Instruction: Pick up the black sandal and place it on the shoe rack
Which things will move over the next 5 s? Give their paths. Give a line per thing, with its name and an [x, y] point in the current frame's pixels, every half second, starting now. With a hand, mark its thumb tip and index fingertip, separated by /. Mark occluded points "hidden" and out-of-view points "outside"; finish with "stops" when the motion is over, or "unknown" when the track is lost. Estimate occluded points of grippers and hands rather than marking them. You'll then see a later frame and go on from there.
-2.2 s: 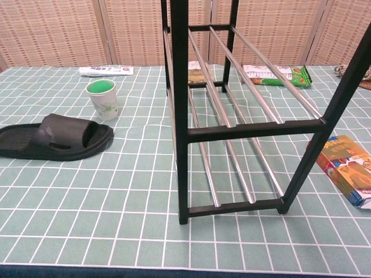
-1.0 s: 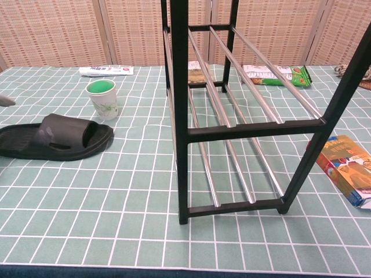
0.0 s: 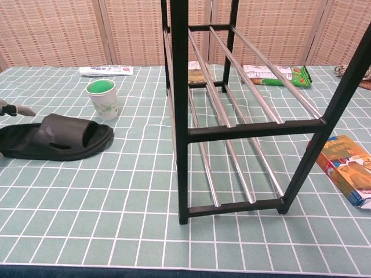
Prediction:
black sandal: [51, 139] [51, 139] [51, 139] [52, 139] [54, 137] [54, 133] [49, 126] [45, 114] [32, 100] [21, 82] [20, 61]
five-fingered robot hand: [3, 156]/[35, 115] [5, 159]/[37, 118] [7, 160]/[36, 122] [10, 158]/[35, 125] [10, 154]/[33, 123] [7, 148]/[30, 117] [2, 143]/[22, 112] [2, 136]/[17, 105] [0, 122]/[6, 92] [0, 103]/[0, 73] [0, 82]/[0, 53]

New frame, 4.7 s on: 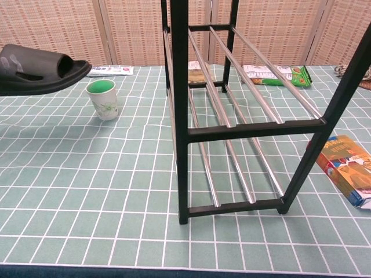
black sandal: [16, 75] [22, 52] [32, 39] [55, 36] [82, 34] [109, 33] [124, 36] [137, 42] [149, 46] [160, 46] [173, 47]
five-fingered robot hand: [0, 96]/[0, 65] [0, 73]/[0, 45] [0, 60]/[0, 33] [7, 56]/[24, 29] [24, 52]/[52, 26] [53, 50]/[79, 24] [69, 52]/[93, 26] [86, 60]/[104, 33] [100, 66]/[115, 36] [110, 65]/[125, 34] [123, 64]/[137, 32]

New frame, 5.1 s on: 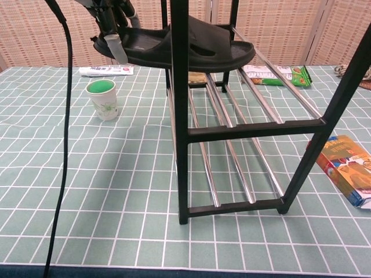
black sandal: [175, 47] [188, 48] stops
five-fingered robot hand: [125, 64]/[139, 31] [136, 68]/[150, 34] [140, 65]/[155, 31] [136, 62]/[151, 28] [137, 64]/[154, 28] [141, 63]/[160, 25] [102, 52]/[123, 14] [40, 55]/[66, 17] [3, 73]/[33, 37] [3, 95]/[33, 63] [14, 103]/[44, 73]

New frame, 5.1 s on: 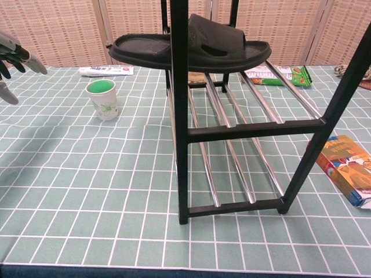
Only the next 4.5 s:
black sandal: [190, 47] [190, 47] [190, 47] [190, 47] [190, 47] [200, 48] [211, 49] stops
five-fingered robot hand: [16, 104]/[46, 74] [33, 101]/[62, 72] [48, 99]/[77, 70] [68, 103]/[96, 74] [86, 106]/[114, 77] [99, 106]/[126, 78] [100, 104]/[126, 75] [63, 98]/[92, 66] [10, 98]/[44, 53] outside

